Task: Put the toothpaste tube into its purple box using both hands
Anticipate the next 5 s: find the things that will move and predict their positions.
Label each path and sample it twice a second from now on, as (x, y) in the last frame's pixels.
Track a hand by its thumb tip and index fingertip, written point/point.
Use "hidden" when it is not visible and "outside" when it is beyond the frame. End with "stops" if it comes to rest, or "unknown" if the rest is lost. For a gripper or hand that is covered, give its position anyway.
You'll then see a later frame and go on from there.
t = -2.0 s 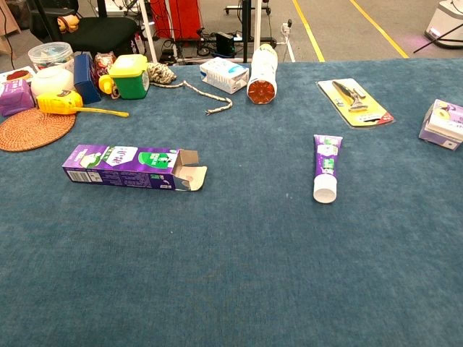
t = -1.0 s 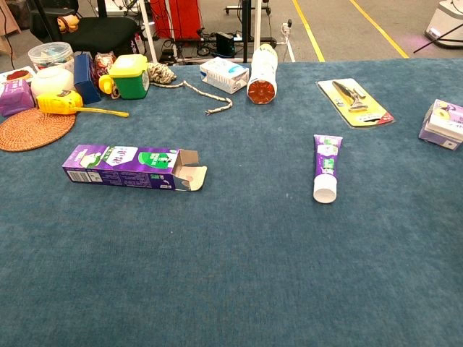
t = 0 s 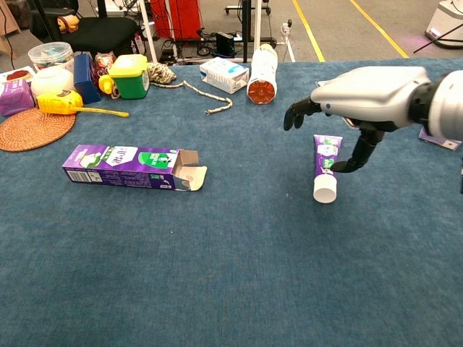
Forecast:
purple toothpaste tube with white cap: (326, 168) (326, 168) (333, 169) (346, 170) (352, 169) (353, 169) (353, 169) (337, 160) (344, 165) stops
right robot hand: (332, 168)/(287, 129) (307, 168)/(279, 140) (310, 170)/(292, 148) (343, 167)/(327, 150) (384, 158)/(369, 146) (397, 180)/(382, 170) (386, 203)/(371, 194) (331, 190)/(318, 179) (336, 168)/(319, 155) (349, 160)/(305, 121) (348, 176)/(307, 147)

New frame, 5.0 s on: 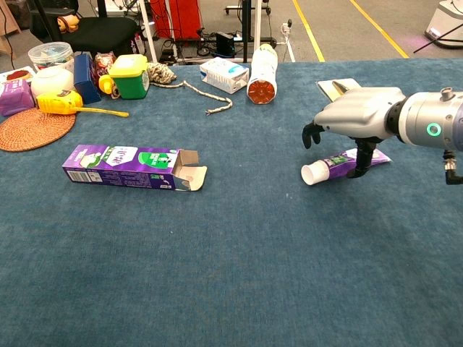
purple toothpaste tube with white cap: (344, 165) (344, 165) (344, 163) (348, 155) (374, 137) (423, 124) (452, 118) (460, 125) (461, 125) (458, 112) (433, 100)
long purple toothpaste box: (126, 167) (126, 167) (126, 167) (126, 167) (126, 167) (126, 167) (126, 167) (125, 168) (121, 166) (130, 143) (167, 122)
left robot hand: outside outside outside outside outside (47, 169)/(98, 85) (65, 179)/(118, 104) (94, 187)/(142, 127) (109, 182)/(138, 146) (117, 159)/(145, 121) (153, 138)/(183, 99)
right robot hand: (348, 176)/(307, 147) (351, 172)/(320, 153) (350, 169)/(331, 153) (352, 162)/(338, 145) (377, 145)/(362, 126) (432, 132)/(415, 112) (461, 127)/(446, 107) (462, 134)/(459, 112) (462, 134)/(459, 113) (462, 119)/(452, 98) (439, 109)/(421, 86)

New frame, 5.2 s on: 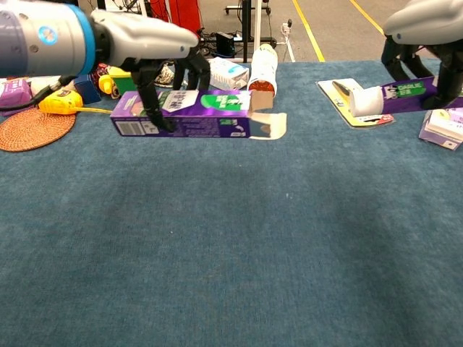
purple toothpaste tube with white cap: (419, 95) (402, 99) (399, 102) (387, 106) (369, 106) (368, 101) (360, 96) (337, 97) (324, 89) (320, 97) (317, 99)
long purple toothpaste box: (187, 114) (212, 114) (218, 118) (221, 115) (230, 116) (233, 118) (239, 120) (246, 120) (251, 119) (255, 115) (254, 105)
left robot hand: (174, 129)/(204, 91) (198, 131)/(228, 91) (205, 134)/(234, 94) (208, 132)/(237, 91) (215, 133)/(242, 92) (218, 135)/(246, 94) (225, 139)/(253, 98) (233, 138)/(259, 96) (239, 139)/(261, 95) (248, 130)/(262, 91) (251, 114)/(258, 80)
right robot hand: (425, 106)/(404, 81) (404, 109)/(383, 86) (397, 112)/(379, 88) (381, 116)/(364, 93) (364, 117)/(347, 91) (364, 114)/(345, 87) (363, 110)/(339, 83) (352, 112)/(325, 84) (344, 101)/(319, 75) (360, 51)/(342, 35) (378, 9)/(365, 0)

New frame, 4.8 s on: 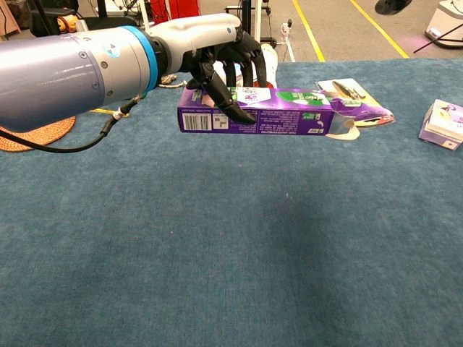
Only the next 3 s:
purple toothpaste tube with white cap: (318, 111) (314, 81) hidden hidden hidden hidden hidden
long purple toothpaste box: (257, 111) (249, 95) (195, 22) (203, 42) (193, 107) (189, 159) (192, 168)
left robot hand: (255, 121)/(263, 87) (245, 104)/(249, 69) (190, 29)/(181, 12) (194, 56)/(188, 26) (186, 120)/(192, 87) (173, 170)/(202, 115) (120, 162)/(153, 81)

